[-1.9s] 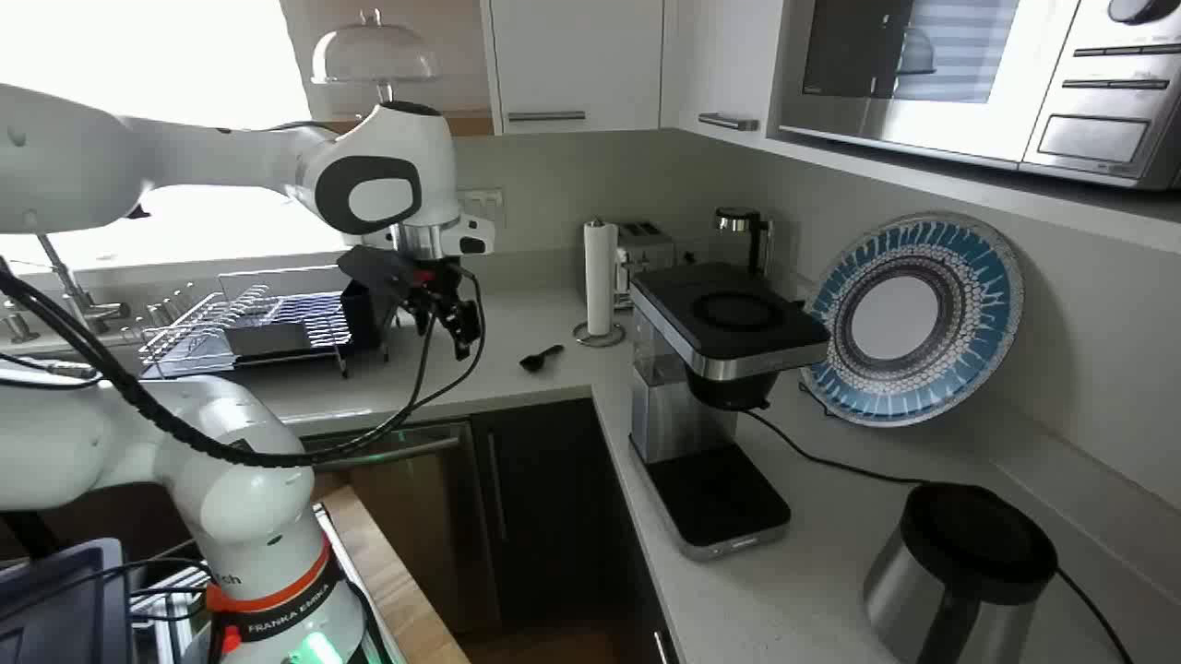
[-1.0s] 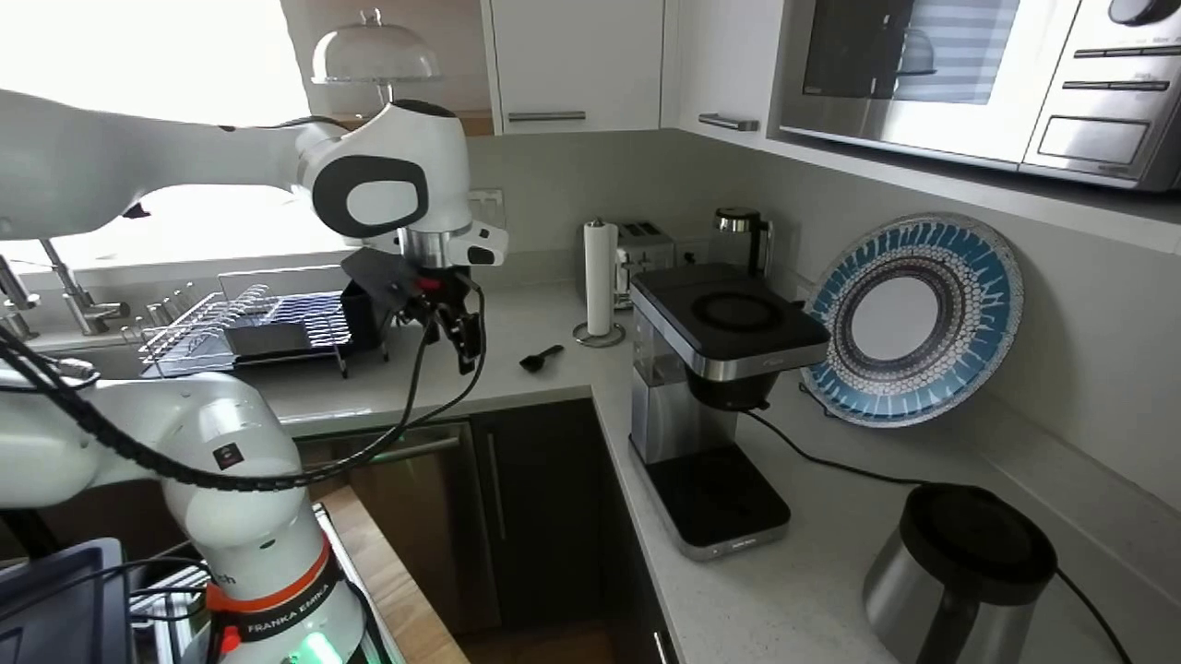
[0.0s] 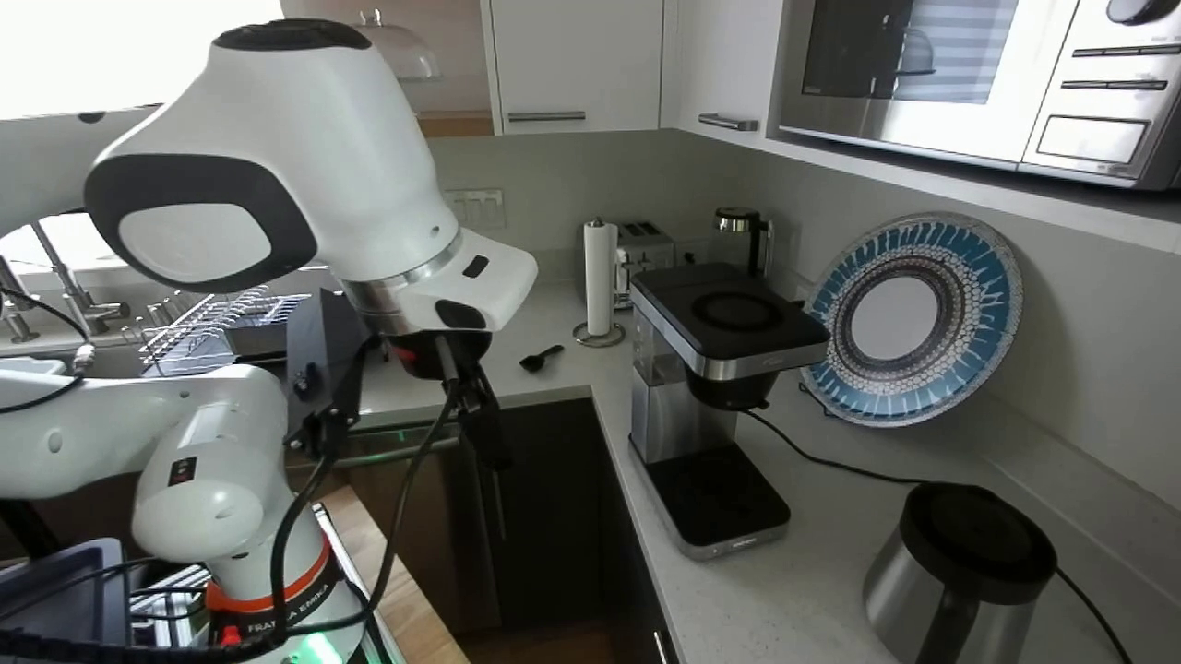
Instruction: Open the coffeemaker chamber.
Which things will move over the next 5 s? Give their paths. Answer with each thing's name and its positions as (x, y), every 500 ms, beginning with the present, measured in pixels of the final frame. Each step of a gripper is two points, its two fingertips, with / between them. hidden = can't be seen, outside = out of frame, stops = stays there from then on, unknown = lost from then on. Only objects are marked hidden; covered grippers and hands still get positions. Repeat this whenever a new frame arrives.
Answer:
gripper: (506, 467)/(480, 406) (606, 440)/(568, 382) (618, 440)/(580, 381) (663, 407)/(623, 342) (699, 392)/(663, 320) (749, 383)/(716, 308) (755, 376)/(722, 302) (759, 370)/(729, 297) (776, 366)/(748, 293) (787, 359)/(760, 286) (784, 359)/(758, 288)

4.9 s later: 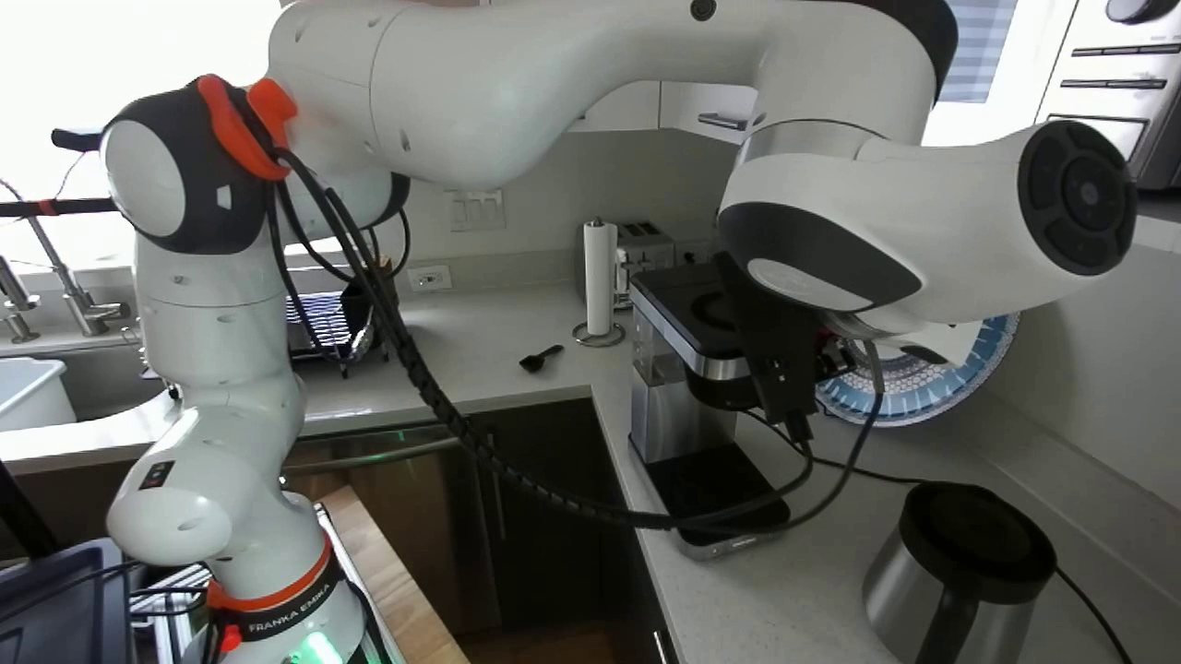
black coffeemaker lid: (723, 306) (724, 305) (727, 295) (733, 273) (731, 245) (718, 231) (704, 222) (694, 223) stops
gripper: (784, 360)/(758, 289) (783, 355)/(757, 284) (776, 335)/(753, 262) (773, 278)/(746, 204) (768, 221)/(735, 151) (747, 196)/(708, 136) (722, 186)/(682, 133) (706, 175)/(666, 125) (729, 176)/(686, 123) (721, 211)/(678, 150) (701, 246)/(654, 188)

